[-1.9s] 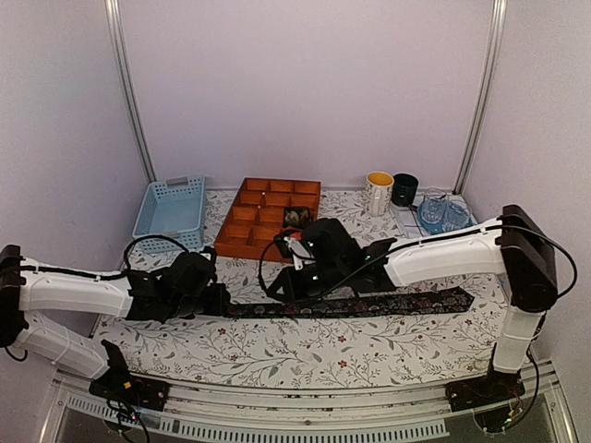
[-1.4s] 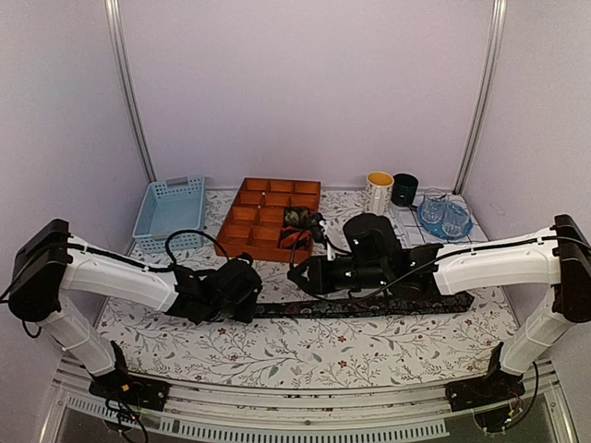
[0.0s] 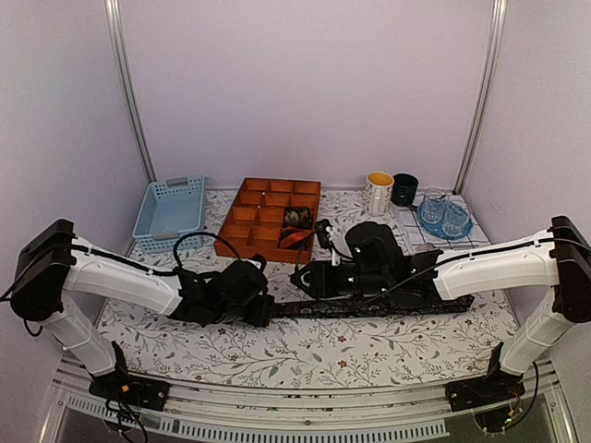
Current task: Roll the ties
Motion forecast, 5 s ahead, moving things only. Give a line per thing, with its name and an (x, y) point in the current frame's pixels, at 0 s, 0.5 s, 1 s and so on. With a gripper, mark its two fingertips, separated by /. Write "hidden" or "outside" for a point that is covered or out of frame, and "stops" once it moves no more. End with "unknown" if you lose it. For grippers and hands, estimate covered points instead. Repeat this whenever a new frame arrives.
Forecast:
robot's left gripper: (248, 300)/(274, 307) (236, 290)/(265, 295) (201, 296)/(223, 290) (214, 299)/(231, 293) (226, 305)/(233, 303) (223, 305)/(240, 299) (227, 308)/(240, 305) (229, 303)/(241, 300) (236, 300)/(241, 299) (226, 294)/(244, 290) (220, 294)/(238, 290)
robot's right gripper: (292, 278)/(304, 277) (292, 271)/(305, 270) (266, 264)/(276, 262) (245, 296)/(245, 296) (256, 308)/(257, 308) (261, 311)/(262, 311) (262, 308)/(262, 308) (263, 308)/(263, 308) (264, 307)/(264, 307) (259, 308)/(265, 307) (252, 294)/(260, 292)

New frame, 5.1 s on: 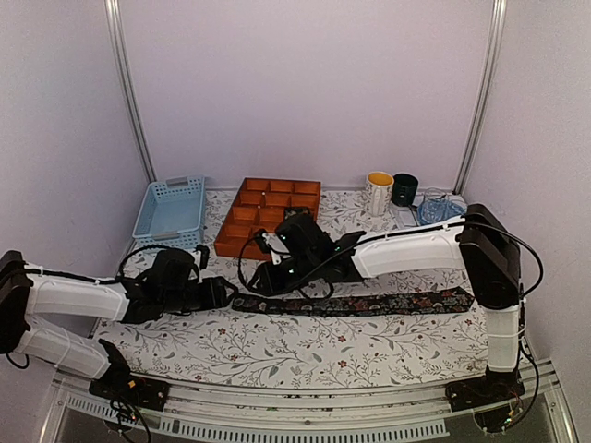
dark floral tie: (354, 305) (354, 305) (354, 305) (354, 305) (354, 305) (354, 305) (353, 305) (343, 303) (334, 301) stops
robot's left gripper: (219, 294)/(238, 291) (223, 299)/(242, 295) (224, 302)/(243, 297) (228, 303)/(245, 297) (234, 301)/(248, 295) (239, 302)/(247, 296) (240, 303)/(241, 303) (229, 298)/(230, 298) (216, 288)/(218, 288) (205, 285)/(207, 285) (216, 283)/(217, 284)
robot's right gripper: (249, 288)/(257, 287) (253, 285)/(254, 285) (261, 296)/(261, 296) (266, 301)/(266, 301) (266, 302)/(267, 302) (266, 302)/(266, 302) (266, 302)/(266, 302) (261, 287)/(271, 287) (302, 284)/(312, 283) (317, 295)/(327, 293) (331, 285)/(341, 284)

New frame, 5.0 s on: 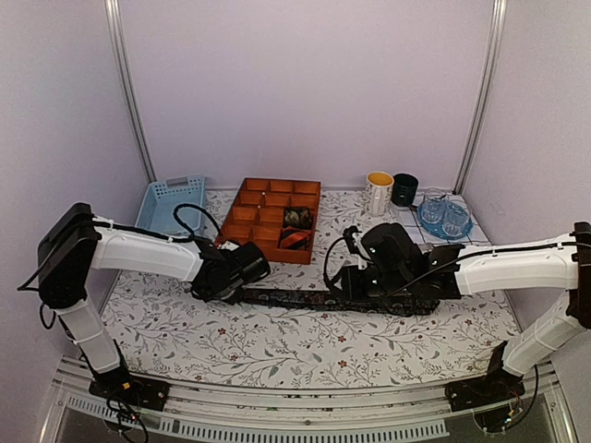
robot's left gripper: (215, 283)/(216, 283) (228, 284)/(230, 285) (241, 285)/(251, 289) (250, 287)/(265, 294) (251, 281)/(275, 290) (223, 273)/(240, 274) (232, 267)/(233, 267) (239, 276)/(240, 276) (242, 286)/(242, 285) (245, 286)/(245, 286) (234, 277)/(239, 275)
robot's right gripper: (330, 285)/(341, 283) (322, 292)/(332, 291) (318, 295)/(328, 294) (319, 294)/(328, 294) (320, 293)/(330, 292) (301, 284)/(308, 284) (255, 276)/(256, 276) (246, 282)/(246, 283) (252, 293)/(252, 293) stops

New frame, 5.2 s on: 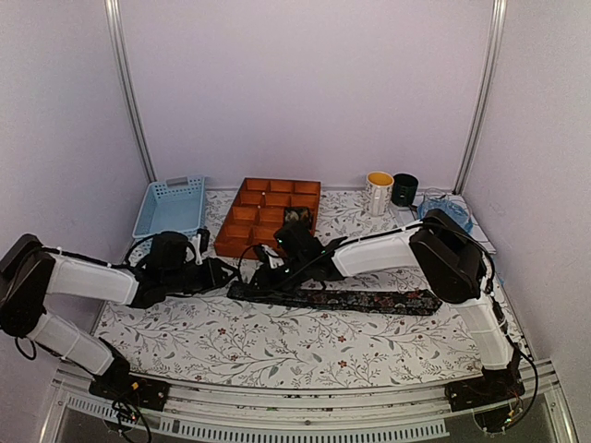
dark floral tie: (335, 300) (335, 300) (335, 300) (335, 300) (335, 300) (335, 300) (335, 300) (335, 300) (334, 299) (325, 297) (314, 293)
robot's left gripper: (228, 275)/(237, 272) (217, 279)/(232, 274) (217, 286)/(236, 280) (219, 291)/(239, 285) (220, 293)/(240, 286) (225, 292)/(242, 285) (233, 291)/(245, 282) (238, 289)/(243, 285) (237, 288)/(239, 287) (230, 279)/(232, 278) (217, 271)/(220, 271)
robot's right gripper: (245, 295)/(253, 297) (242, 284)/(250, 285) (248, 276)/(250, 276) (252, 281)/(253, 281) (258, 289)/(259, 289) (263, 292)/(264, 292) (263, 292)/(263, 292) (264, 292)/(264, 292) (259, 294)/(263, 294) (266, 281)/(272, 282) (302, 295)/(309, 296)

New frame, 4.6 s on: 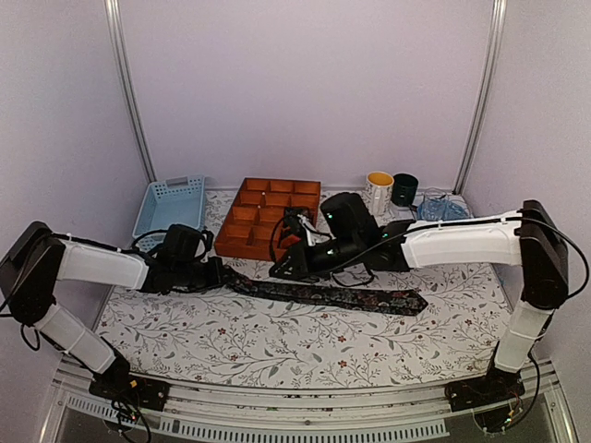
dark floral tie: (324, 296) (312, 293) stops
robot's left gripper: (229, 277)/(231, 277) (215, 271)/(218, 271) (215, 272)/(218, 273) (227, 273)/(230, 274) (238, 275)/(253, 281) (249, 279)/(268, 286) (239, 259)/(266, 266) (202, 267)/(222, 259) (210, 269)/(227, 260) (216, 275)/(232, 265) (222, 280)/(236, 271)
robot's right gripper: (270, 274)/(277, 275) (304, 297)/(311, 297) (310, 301)/(316, 302) (310, 301)/(317, 302) (311, 302)/(318, 303) (312, 304)/(319, 305) (307, 296)/(314, 297) (252, 264)/(257, 265) (239, 273)/(243, 274) (250, 282)/(252, 283) (252, 287)/(254, 287)

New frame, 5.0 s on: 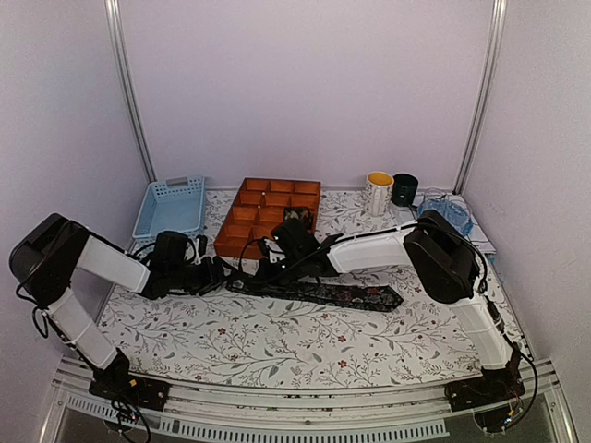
dark floral tie: (314, 293) (314, 293) (314, 293) (312, 293) (309, 294) (306, 295) (304, 297) (300, 316) stops
robot's left gripper: (223, 281)/(237, 272) (232, 281)/(241, 274) (237, 279)/(239, 277) (236, 280)/(238, 278) (230, 285)/(233, 283) (225, 290)/(228, 289) (225, 291)/(228, 290) (227, 299)/(230, 298) (224, 296)/(228, 295) (215, 286)/(220, 287) (223, 282)/(227, 284)
robot's right gripper: (252, 287)/(254, 287) (253, 285)/(254, 286) (253, 290)/(256, 291) (273, 295)/(279, 295) (307, 272)/(313, 272) (322, 293)/(327, 292) (324, 308)/(328, 308) (329, 331)/(333, 331) (329, 336)/(335, 337) (309, 317)/(322, 316) (330, 303)/(344, 304)

